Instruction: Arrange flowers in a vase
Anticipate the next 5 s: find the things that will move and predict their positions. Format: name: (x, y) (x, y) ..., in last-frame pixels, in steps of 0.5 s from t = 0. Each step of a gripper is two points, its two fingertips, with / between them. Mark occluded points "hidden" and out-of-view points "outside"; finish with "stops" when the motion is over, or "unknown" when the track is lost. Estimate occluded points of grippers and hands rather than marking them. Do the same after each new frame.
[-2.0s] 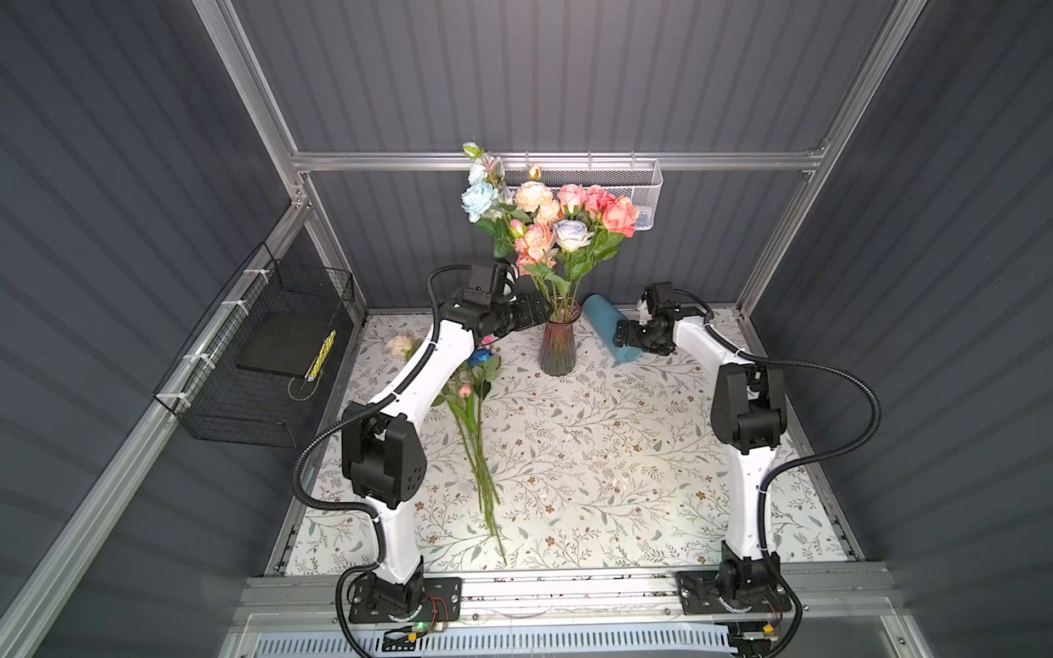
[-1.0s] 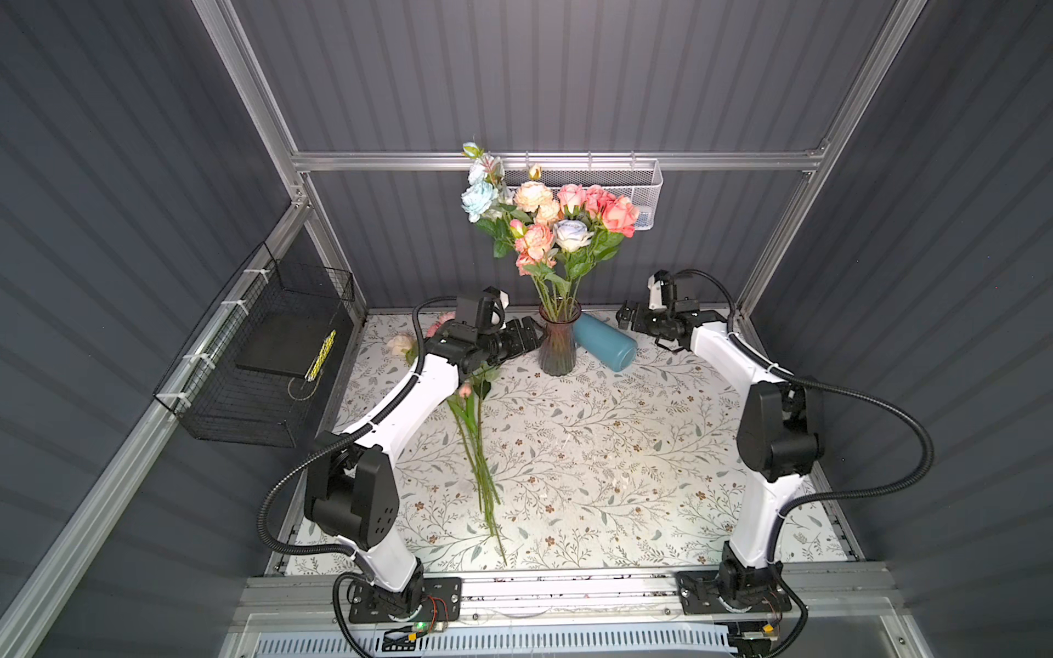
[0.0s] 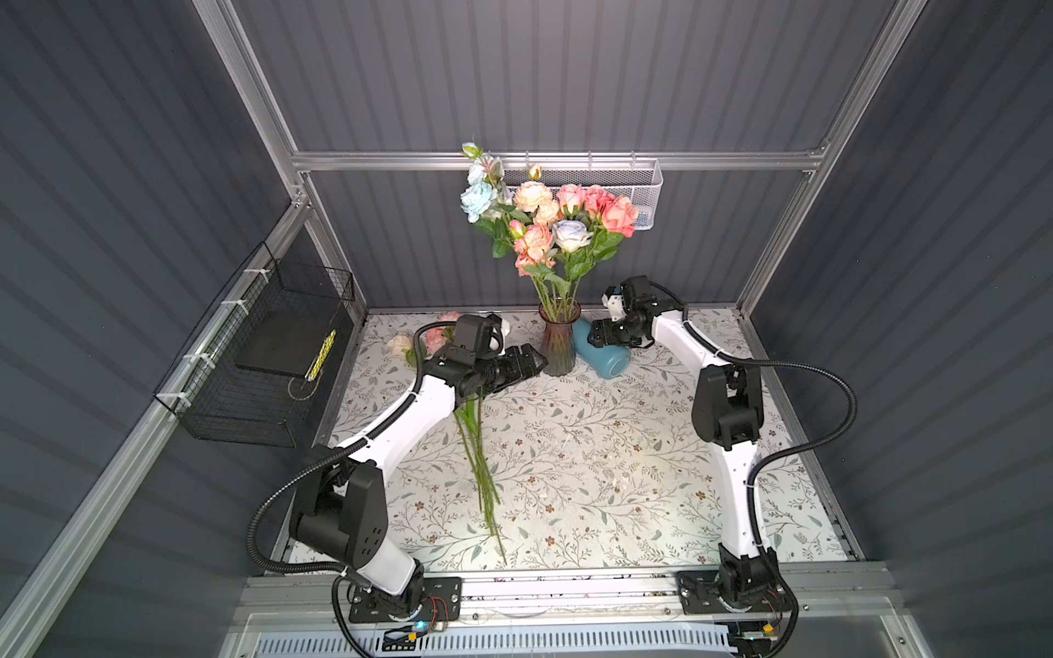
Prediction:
teal ceramic vase: (601, 349) (612, 375) (627, 413) (626, 417) (628, 420) (601, 406) (574, 414) (555, 438) stops
robot's left gripper: (521, 374)/(548, 362) (521, 374)/(547, 363) (535, 402)/(560, 391) (560, 430)/(585, 422) (560, 429)/(585, 422) (549, 414)/(575, 406) (501, 400)/(528, 389) (471, 415)/(501, 400) (458, 417)/(492, 400) (468, 414)/(489, 405) (477, 414)/(491, 410)
robot's right gripper: (585, 338)/(608, 336) (607, 367)/(631, 368) (608, 414)/(642, 416) (596, 391)/(629, 392) (598, 390)/(627, 392) (582, 368)/(612, 362) (551, 395)/(580, 379) (527, 431)/(555, 408) (532, 411)/(568, 385) (580, 387)/(619, 363) (589, 391)/(629, 371)

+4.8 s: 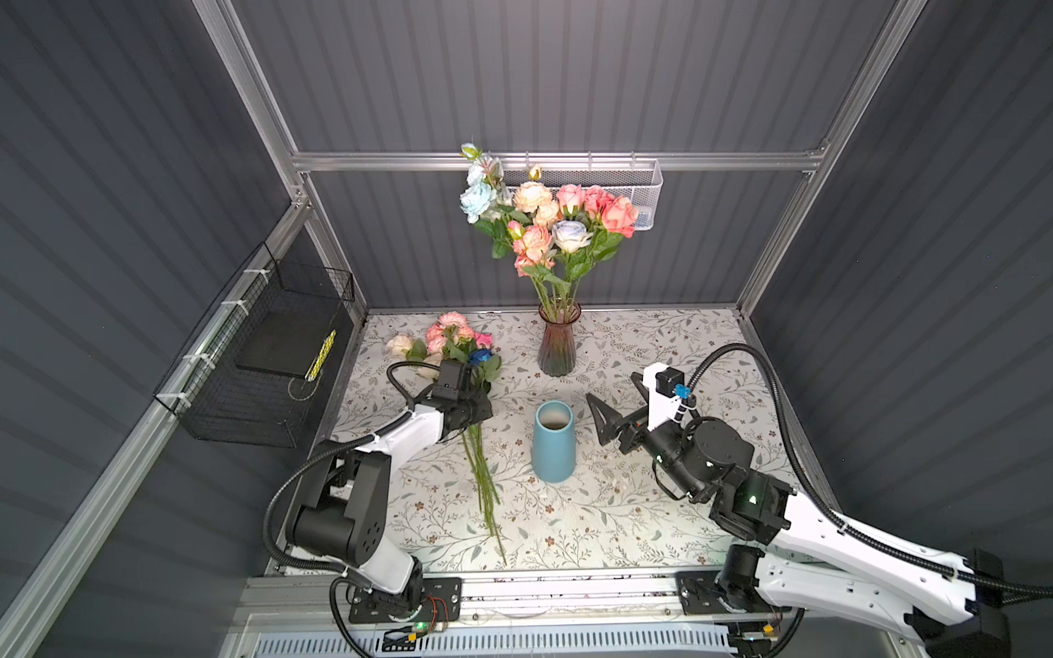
blue rose: (484, 421) (478, 394) (473, 367) (501, 293) (540, 286) (631, 244) (603, 247) (569, 303) (553, 329) stops
robot's left gripper: (474, 411)/(491, 404) (481, 414)/(487, 412) (475, 370)/(476, 370) (493, 298)/(494, 299) (541, 314)/(542, 315) (496, 307)/(523, 329) (448, 349)/(489, 355) (444, 388)/(479, 379) (452, 412)/(470, 404) (464, 424)/(475, 419) (468, 413)/(469, 413)
robot's right gripper: (586, 391)/(625, 370) (593, 391)/(632, 371) (596, 389)/(635, 371) (555, 387)/(575, 350) (514, 399)/(516, 380) (551, 352)/(551, 351) (559, 302)/(559, 301) (541, 374)/(549, 367) (552, 394)/(578, 368) (572, 393)/(600, 367) (572, 394)/(600, 369)

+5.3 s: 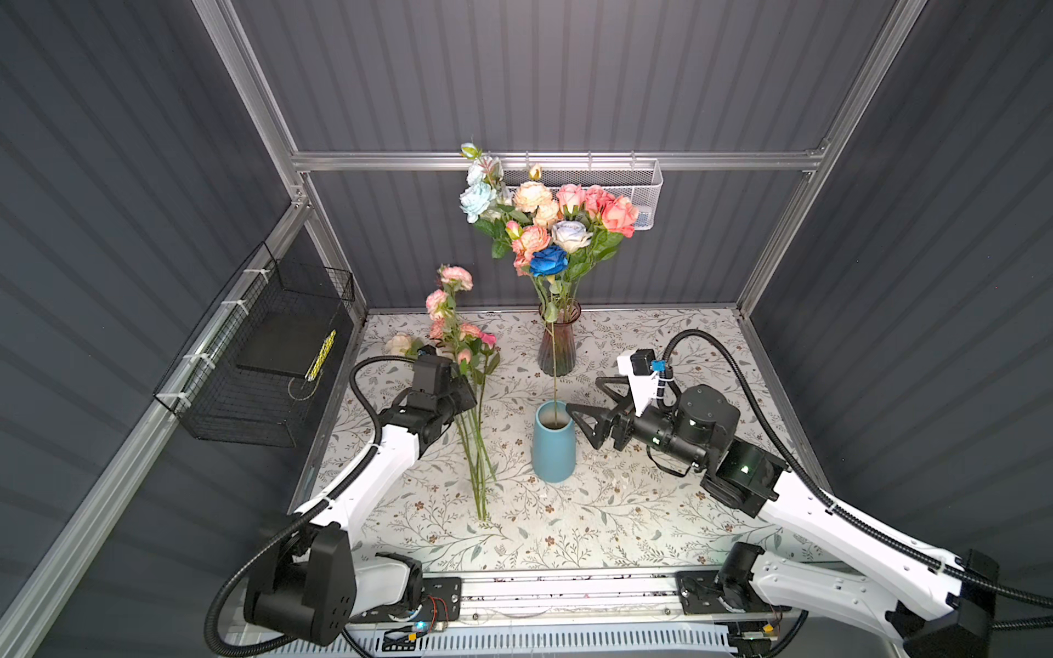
pink peony spray with bud: (457, 355) (469, 385) (469, 385) (469, 385) (469, 385) (493, 331) (524, 264) (550, 215) (586, 207) (582, 222) (543, 263)
robot's left gripper: (463, 390)/(464, 389) (461, 420)/(472, 416) (466, 428)/(478, 423) (461, 430)/(468, 427) (464, 432)/(465, 432) (456, 373)/(457, 373) (495, 361)/(496, 362) (508, 382)/(508, 383) (464, 347)/(494, 367) (429, 365)/(470, 364) (431, 381)/(471, 375)
robot's right gripper: (565, 405)/(589, 377) (562, 410)/(584, 382) (563, 410)/(586, 384) (563, 410)/(586, 383) (563, 410)/(587, 383) (559, 409)/(579, 378) (507, 396)/(523, 350) (503, 355)/(512, 332) (535, 344)/(536, 343) (569, 313)/(569, 313) (541, 348)/(542, 347)

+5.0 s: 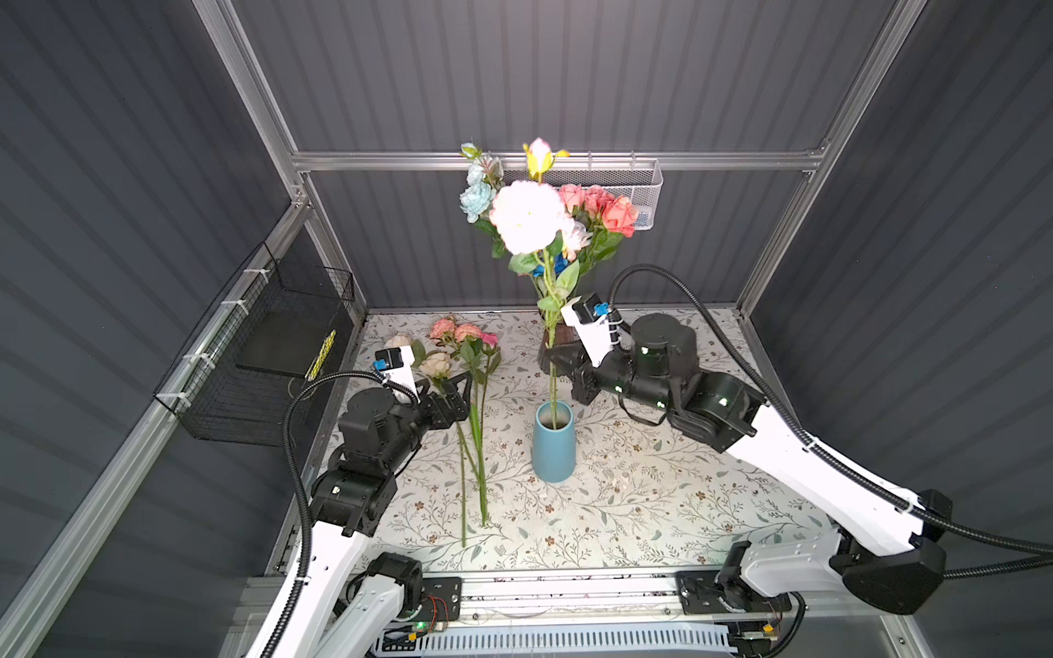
pink peony spray with bud: (543, 263) (537, 283) (531, 303) stops
cream rose: (452, 424) (452, 424) (452, 424) (451, 425) (450, 426) (448, 422) (457, 376) (464, 318) (485, 272) (560, 275) (600, 274)
robot's left gripper: (431, 381)/(471, 375) (444, 396)/(475, 386) (458, 432)/(473, 426) (450, 446)/(461, 442) (456, 462)/(466, 459) (459, 453)/(461, 453) (461, 424)/(462, 424) (452, 388)/(453, 388) (498, 364)/(499, 365) (532, 392)/(532, 394) (490, 362)/(521, 378)
robot's right gripper: (541, 348)/(542, 347) (540, 388)/(566, 363) (565, 392)/(589, 365) (568, 392)/(593, 366) (570, 391)/(595, 365) (575, 389)/(600, 363) (576, 388)/(601, 362) (576, 389)/(601, 362) (556, 387)/(569, 347) (528, 365)/(532, 339) (573, 333)/(573, 332)

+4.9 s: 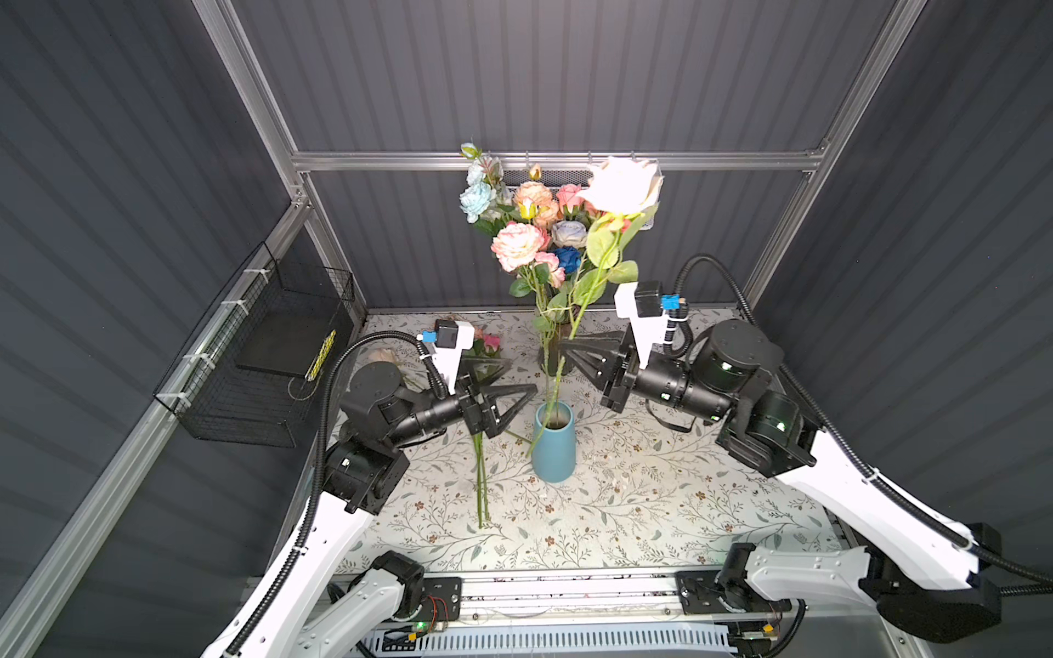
cream rose: (597, 271) (586, 297) (569, 326) (565, 338) stops
cream rose: (438, 392) (438, 392) (438, 392) (438, 392) (438, 392) (438, 392) (436, 396) (410, 316) (406, 214) (462, 214) (503, 239)
robot's left gripper: (511, 363)/(534, 387) (441, 389)/(483, 385) (447, 408)/(489, 399) (454, 413)/(479, 404) (444, 415)/(471, 400) (435, 409)/(451, 391) (443, 403)/(444, 400) (417, 339)/(419, 338) (435, 281)/(436, 281) (480, 305)/(481, 306) (509, 327)/(510, 329)
robot's right gripper: (558, 343)/(558, 342) (583, 309)/(583, 308) (553, 362)/(561, 354) (568, 381)/(590, 359) (584, 385)/(606, 362) (598, 388)/(620, 363) (607, 389)/(629, 364) (610, 390)/(633, 365) (607, 387)/(631, 363) (529, 393)/(540, 353) (491, 373)/(494, 360)

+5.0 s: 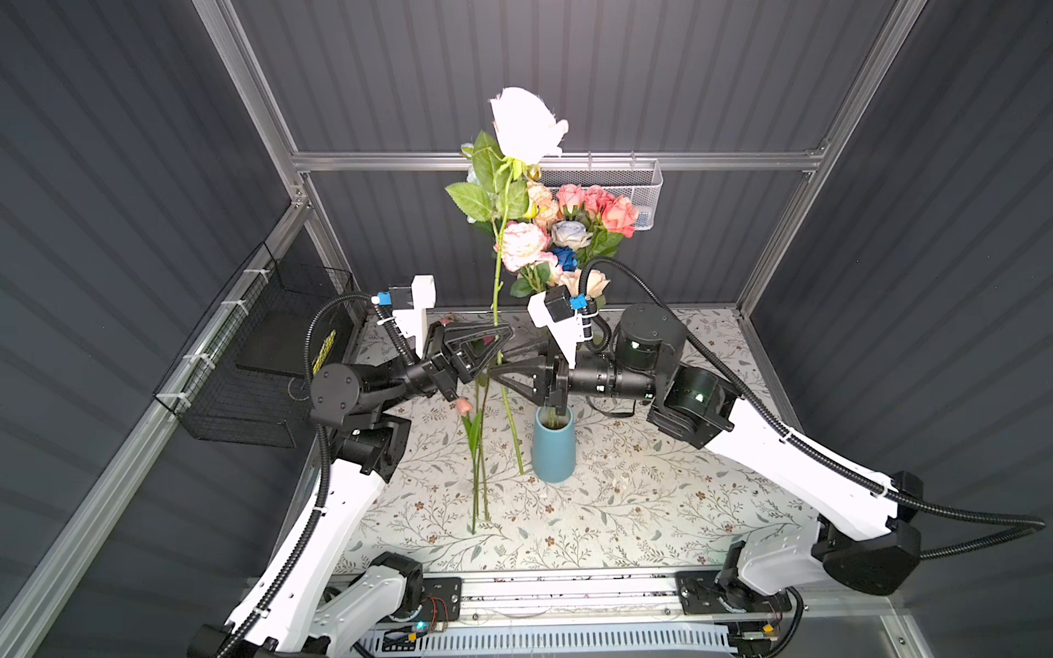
cream rose: (503, 239) (561, 248) (605, 256) (580, 305) (583, 320) (585, 336) stops
pale pink tulip: (474, 447) (474, 447) (474, 447) (474, 448) (473, 448) (472, 449) (462, 445) (462, 389) (475, 356) (505, 360) (533, 360)
robot's left gripper: (509, 327)/(510, 329) (466, 319)/(489, 346) (445, 359)/(480, 366) (441, 379)/(478, 376) (461, 416)/(486, 408) (460, 433)/(480, 427) (463, 418)/(464, 417) (461, 369)/(461, 369) (478, 347)/(478, 347) (498, 361)/(498, 362) (456, 353)/(486, 367)
robot's right gripper: (491, 373)/(494, 360) (543, 363)/(544, 362) (550, 334)/(550, 334) (546, 391)/(565, 373) (577, 402)/(597, 379) (586, 404)/(606, 381) (585, 406)/(606, 382) (575, 411)/(593, 382) (502, 434)/(516, 393) (484, 407)/(487, 395) (532, 386)/(532, 385)

